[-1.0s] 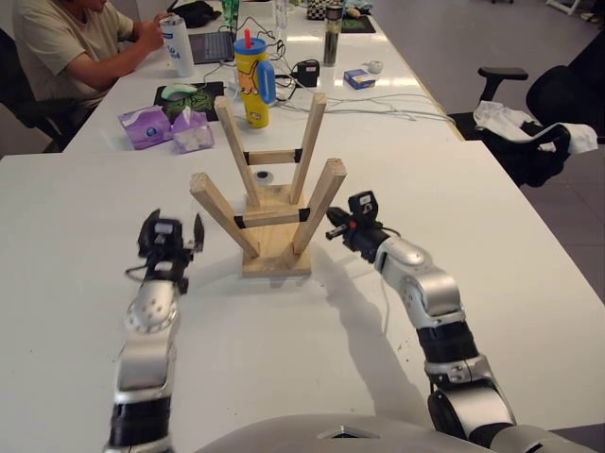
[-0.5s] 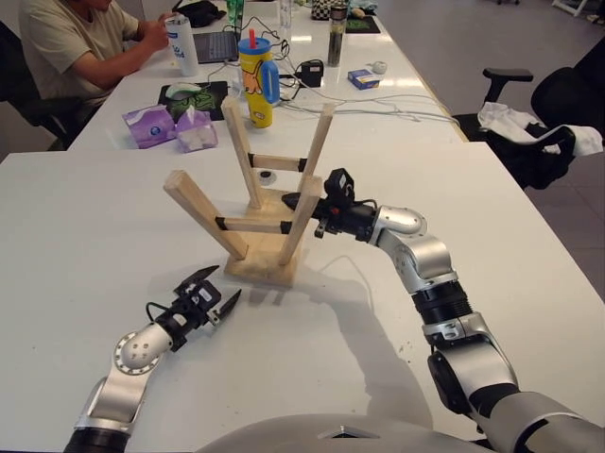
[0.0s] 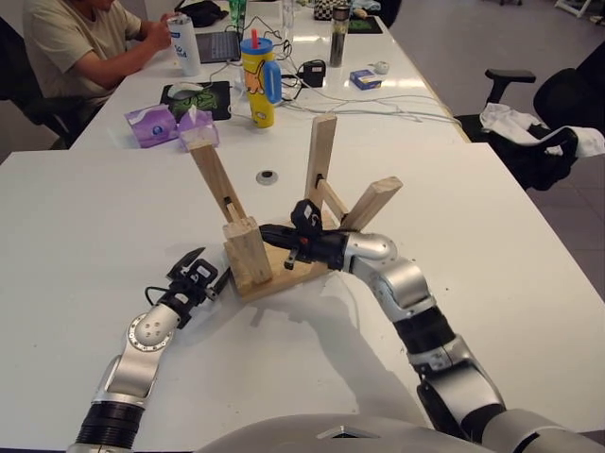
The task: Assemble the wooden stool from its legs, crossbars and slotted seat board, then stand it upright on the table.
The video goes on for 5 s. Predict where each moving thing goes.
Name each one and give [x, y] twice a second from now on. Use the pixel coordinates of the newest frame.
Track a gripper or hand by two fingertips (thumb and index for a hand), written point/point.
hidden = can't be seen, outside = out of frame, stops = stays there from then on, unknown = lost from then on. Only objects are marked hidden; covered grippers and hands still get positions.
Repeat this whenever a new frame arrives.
wooden stool: [284, 219] [283, 220] [283, 220] [286, 207] [290, 199] [290, 198] [289, 197] [285, 195] [298, 169] [236, 148] [212, 141]
left gripper: [204, 247]/[231, 267] [179, 277]/[211, 292] [202, 274]/[230, 292] [204, 260]/[233, 279] [201, 233]/[233, 250] [219, 229]/[249, 249] [246, 244]/[271, 270] [259, 250]/[274, 262] [264, 195]/[281, 200] [175, 141]/[185, 141] [132, 122]/[140, 120]
right gripper: [259, 227]/[259, 232] [364, 260]/[364, 264] [356, 252]/[357, 258] [356, 240]/[357, 246] [367, 216]/[366, 222] [376, 206]/[374, 212] [380, 210]/[379, 215] [380, 211]/[379, 216] [389, 215]/[389, 220] [389, 224]/[387, 230] [386, 228]/[384, 235]

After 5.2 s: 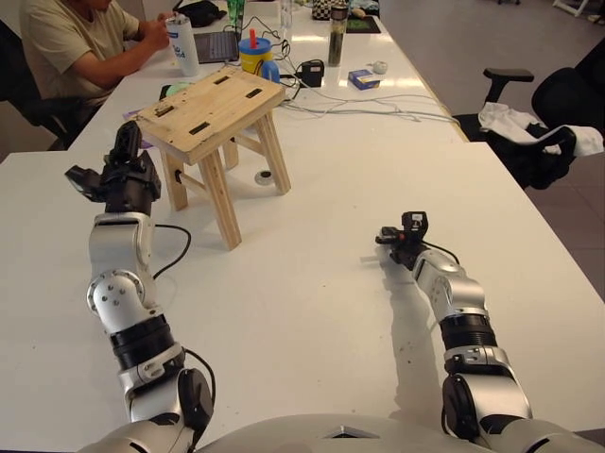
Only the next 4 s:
wooden stool: [214, 142] [210, 138] [189, 122] [168, 113] stops
left gripper: [128, 123]/[135, 122] [229, 227]/[255, 232] [180, 202]/[214, 211] [139, 175]/[169, 183] [174, 160]/[206, 163] [208, 145]/[243, 143] [197, 141]/[233, 139] [205, 146]/[241, 143] [224, 147]/[259, 145]
right gripper: [384, 228]/[382, 235] [376, 230]/[374, 237] [363, 227]/[361, 233] [354, 214]/[352, 219] [354, 182]/[352, 188] [354, 151]/[352, 157] [354, 160]/[353, 166] [356, 159]/[354, 164] [379, 162]/[376, 168]
human hand on the left: [165, 16]/[175, 12] [165, 16]/[175, 12] [158, 17]/[167, 13] [166, 18]/[175, 14] [162, 27]/[170, 24] [158, 36]/[165, 34] [165, 43]/[173, 46] [165, 41]/[173, 41] [163, 41]/[171, 40]
human hand on the right: [164, 21]/[170, 22] [163, 21]/[170, 22] [155, 21]/[162, 23] [163, 22]/[171, 25] [158, 31]/[168, 35] [154, 40]/[165, 45] [157, 48]/[165, 54] outside outside

